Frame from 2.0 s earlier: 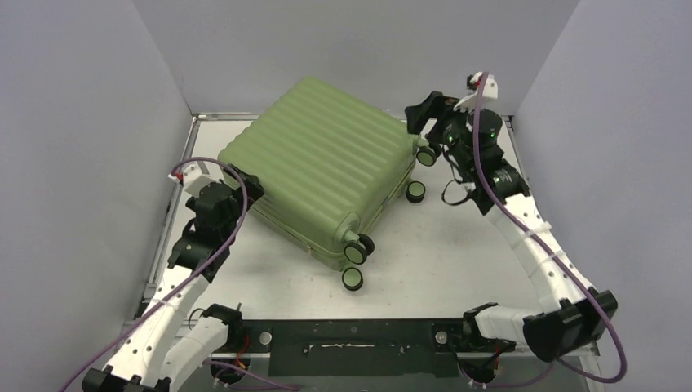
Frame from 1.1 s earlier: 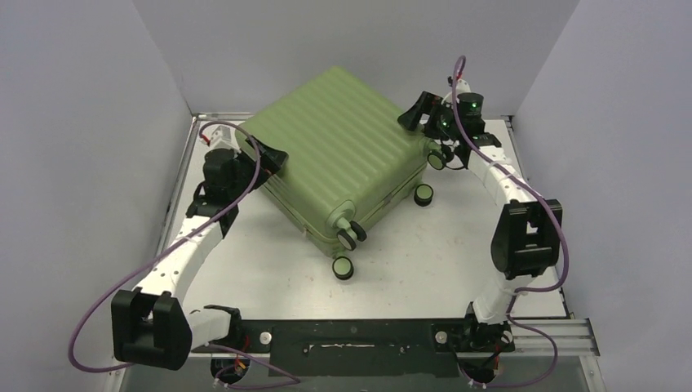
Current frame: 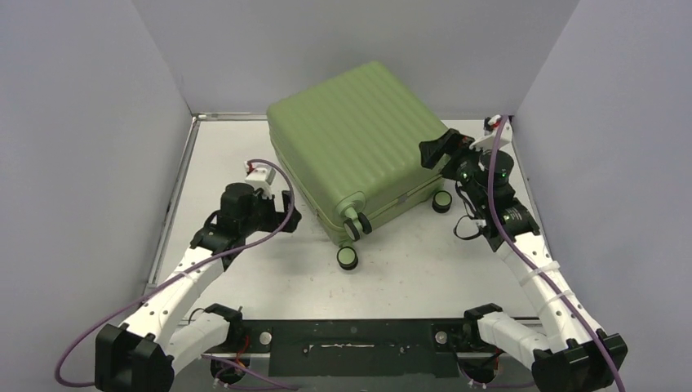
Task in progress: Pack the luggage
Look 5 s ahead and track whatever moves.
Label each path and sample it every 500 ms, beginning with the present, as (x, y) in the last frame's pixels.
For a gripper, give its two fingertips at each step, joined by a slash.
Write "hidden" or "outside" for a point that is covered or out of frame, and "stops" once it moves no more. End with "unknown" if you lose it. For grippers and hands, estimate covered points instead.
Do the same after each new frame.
robot's left gripper: (273, 213)/(300, 215) (300, 216)/(322, 230) (304, 210)/(319, 219) (309, 211)/(314, 215) (308, 211)/(318, 218) (313, 214)/(319, 218) (313, 211)/(317, 214) (313, 212)/(320, 217) (320, 217)/(321, 218) (319, 218)/(319, 218) (334, 237)/(334, 237)
robot's right gripper: (422, 142)/(448, 149) (423, 175)/(449, 180) (425, 178)/(452, 183) (425, 180)/(451, 185) (424, 182)/(450, 187) (424, 184)/(450, 189) (423, 186)/(449, 191) (423, 186)/(449, 191) (424, 186)/(450, 191) (424, 187)/(450, 192) (408, 193)/(432, 193)

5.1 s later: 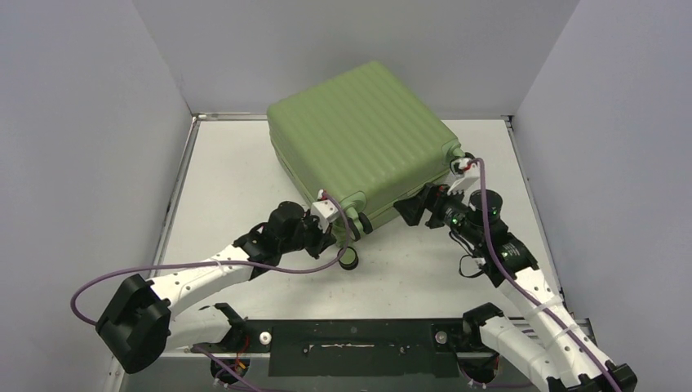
robot's left gripper: (337, 240)/(337, 240) (311, 219)/(327, 231) (300, 218)/(316, 227) (316, 213)/(324, 218) (317, 212)/(318, 213) (317, 217)/(317, 217) (315, 214)/(327, 226) (322, 215)/(333, 227) (326, 216)/(327, 217) (321, 216)/(322, 217) (322, 222)/(322, 222)
robot's right gripper: (394, 203)/(417, 199) (377, 217)/(400, 209) (381, 216)/(405, 208) (383, 216)/(408, 208) (383, 216)/(408, 208) (383, 217)/(408, 209) (386, 216)/(410, 208) (388, 217)/(412, 208) (388, 217)/(412, 208) (386, 218)/(411, 209) (380, 219)/(404, 210)

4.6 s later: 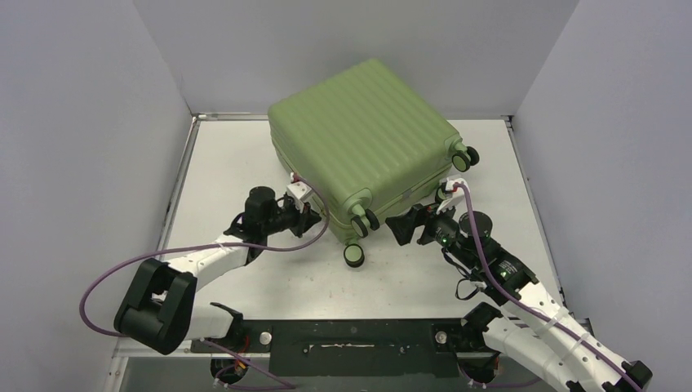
robot's left gripper: (321, 217)/(321, 218) (321, 224)/(321, 224) (297, 212)/(315, 227) (313, 213)/(326, 226) (320, 203)/(330, 213) (338, 230)/(339, 230) (312, 216)/(324, 230) (324, 227)/(339, 243) (321, 215)/(336, 229) (329, 218)/(336, 225) (333, 222)/(334, 223)

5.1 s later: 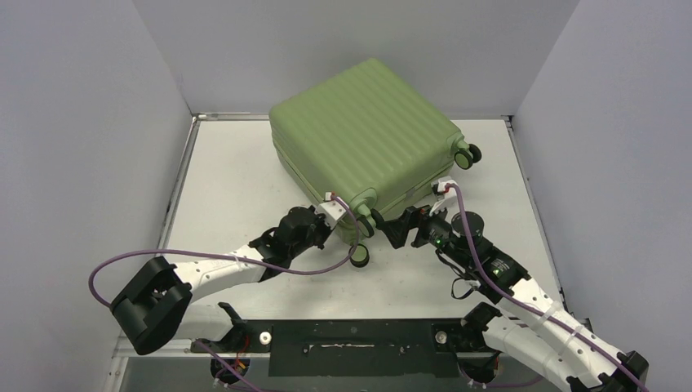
robot's left gripper: (333, 222)/(334, 223) (330, 222)/(330, 222) (329, 224)/(329, 224) (335, 230)/(335, 230) (337, 237)/(337, 237) (341, 243)/(341, 243) (355, 249)/(355, 249) (366, 246)/(366, 246) (370, 244)/(370, 244) (375, 248)/(375, 248) (374, 247)/(374, 247)
robot's right gripper: (379, 223)/(402, 214) (377, 224)/(400, 215) (371, 223)/(393, 214) (352, 225)/(372, 217) (349, 232)/(361, 228) (347, 233)/(360, 227) (346, 235)/(359, 229) (345, 235)/(358, 230) (349, 230)/(368, 225) (374, 214)/(405, 211) (459, 145)/(491, 155)

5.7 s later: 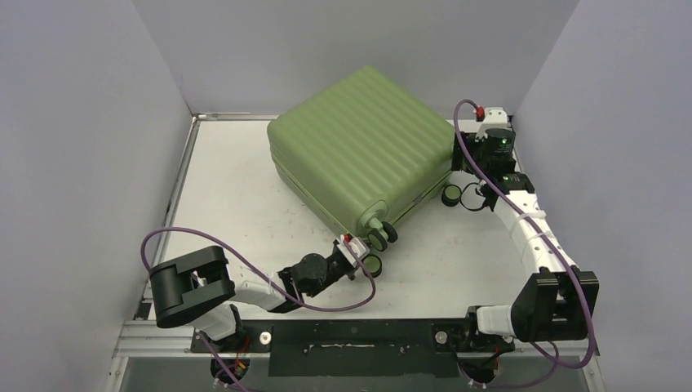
green hard-shell suitcase: (367, 159) (366, 158) (365, 156) (365, 157) (365, 158) (365, 158) (361, 159) (344, 161) (338, 161) stops
robot's left gripper: (373, 248)/(373, 248) (372, 248)/(372, 248) (372, 247)/(372, 247) (371, 249)/(371, 249) (370, 249)/(370, 249) (370, 249)/(370, 249) (363, 251)/(363, 251) (338, 251)/(338, 251) stops
robot's right gripper: (458, 153)/(488, 153) (460, 160)/(488, 155) (464, 160)/(470, 158) (466, 160)/(486, 157) (457, 148)/(476, 145) (458, 147)/(465, 145) (454, 152)/(461, 150) (429, 168)/(436, 167) (401, 178)/(429, 174) (420, 169)/(447, 164) (418, 180)/(435, 175)

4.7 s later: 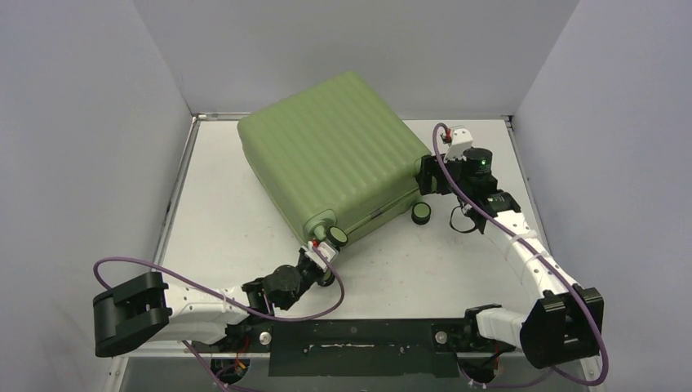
green hard-shell suitcase: (335, 161) (335, 161) (347, 163) (357, 161) (356, 159) (370, 158) (370, 158) (366, 158) (358, 157) (354, 155) (347, 151)
robot's left gripper: (336, 250)/(336, 250) (336, 250)/(336, 250) (343, 248)/(343, 248) (346, 243)/(346, 243) (344, 242)/(344, 242) (380, 241)/(380, 241) (373, 246)/(373, 246) (363, 248)/(363, 248) (341, 247)/(341, 247) (334, 245)/(334, 245) (330, 233)/(330, 233)
robot's right gripper: (416, 176)/(440, 169) (418, 181)/(435, 176) (432, 186)/(452, 185) (438, 191)/(458, 193) (431, 195)/(450, 198) (412, 210)/(412, 210) (397, 206)/(418, 203) (366, 215)/(381, 211) (327, 225)/(338, 224) (309, 222)/(318, 223) (293, 212)/(305, 214)

